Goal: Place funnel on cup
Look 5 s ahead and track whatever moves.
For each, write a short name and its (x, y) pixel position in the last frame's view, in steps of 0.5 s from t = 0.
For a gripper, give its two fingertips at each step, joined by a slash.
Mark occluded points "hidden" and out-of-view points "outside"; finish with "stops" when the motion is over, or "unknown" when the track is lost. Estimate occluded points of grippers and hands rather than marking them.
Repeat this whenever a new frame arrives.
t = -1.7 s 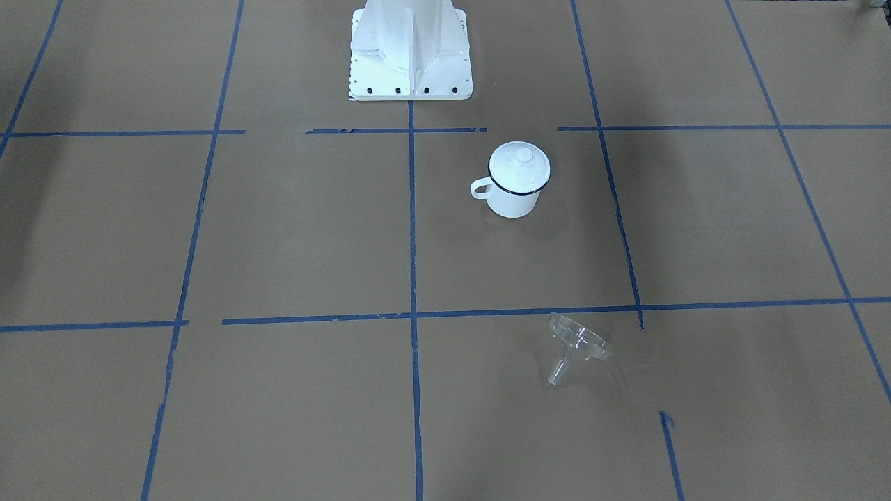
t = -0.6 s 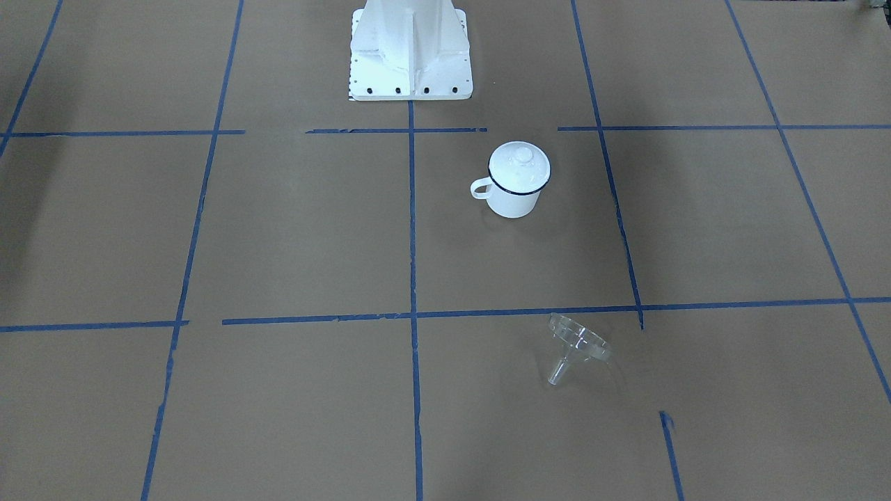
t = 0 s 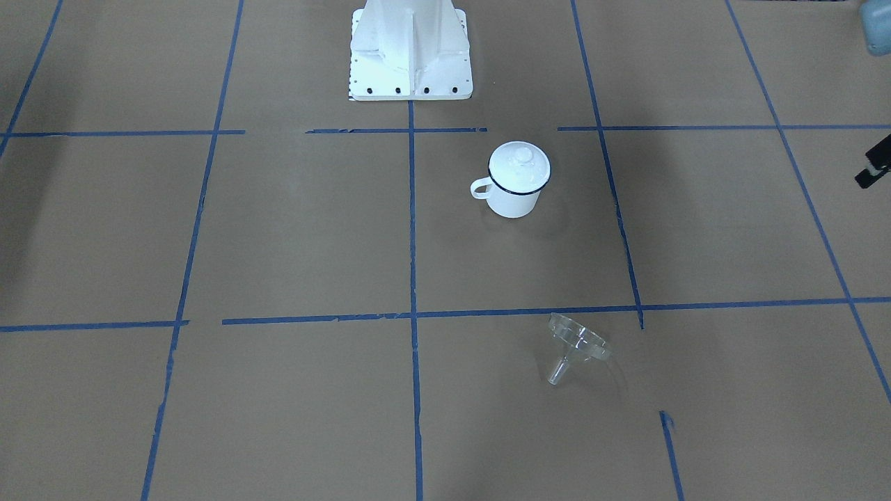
white round lid: (519, 166) (519, 166) (519, 166) (519, 166) (519, 166) (519, 166) (519, 166) (519, 166) (522, 163) (538, 150) (557, 135)
robot's left gripper: outside/(861, 184) (740, 191)/(702, 207) (609, 171)/(571, 195) (552, 145)/(518, 172) (545, 141)/(513, 167) (539, 144)/(511, 167) (534, 147)/(510, 166) (527, 153)/(514, 163) (536, 142)/(523, 153) (563, 109)/(550, 119) (575, 102)/(562, 111)

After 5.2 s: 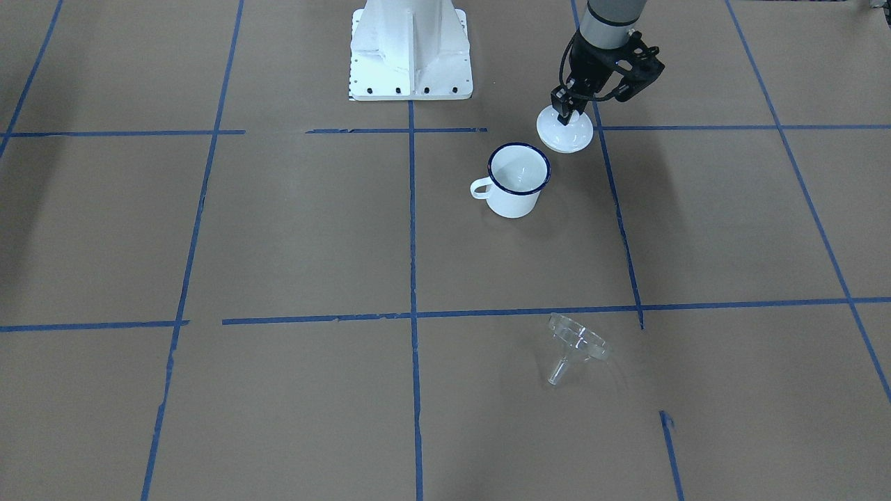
white round lid: (565, 128) (566, 137) (567, 146) (569, 155) stops
robot's left gripper: (573, 115)/(561, 123) (569, 135)/(558, 143) (573, 138)/(562, 146) (583, 141)/(565, 154) (621, 155)/(589, 175) (666, 206)/(636, 231) (630, 272)/(612, 299) (619, 299)/(617, 323) (612, 321)/(614, 344) (593, 332)/(595, 354) (585, 340)/(587, 358)

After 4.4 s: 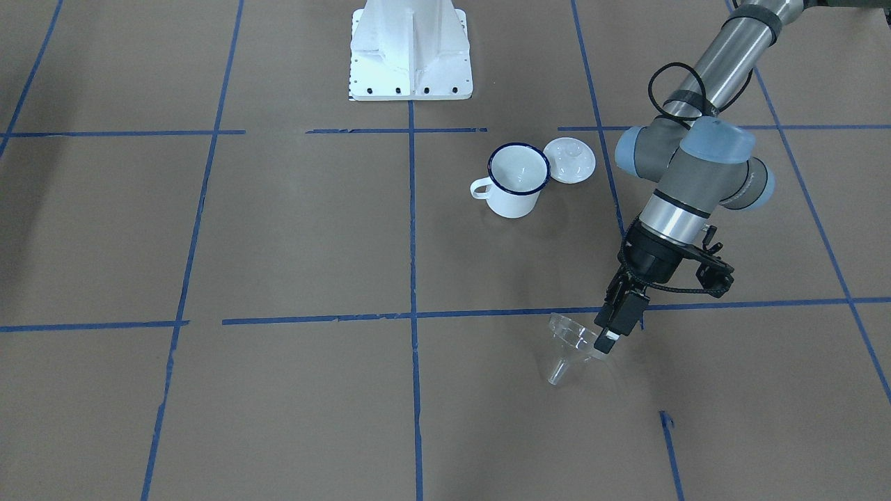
clear funnel: (576, 345) (576, 345) (576, 345) (576, 344) (571, 336) (561, 308) (552, 268) (547, 183) (538, 139) (525, 148) (521, 154)
robot's left gripper: (598, 330)/(598, 353) (587, 338)/(589, 357) (581, 343)/(584, 360) (578, 346)/(579, 356) (574, 348)/(574, 350) (561, 326)/(561, 327) (553, 235)/(553, 236) (538, 165)/(537, 166) (522, 160)/(521, 162) (506, 166)/(505, 167) (501, 165)/(500, 167)

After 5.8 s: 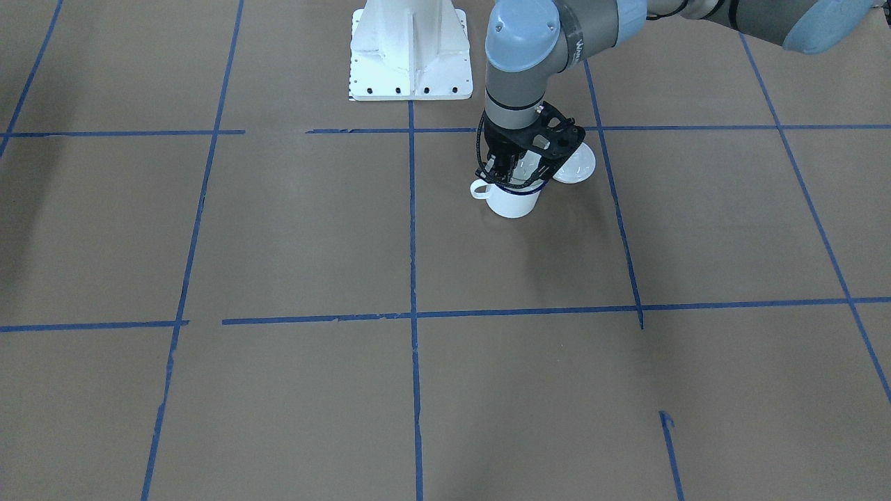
robot's left gripper: (503, 182)/(502, 183) (505, 184)/(504, 186) (505, 186)/(504, 188) (504, 186)/(503, 188) (505, 187)/(504, 189) (510, 182)/(498, 194) (528, 169)/(494, 200) (609, 187)/(563, 208) (778, 200)/(726, 206) outside outside

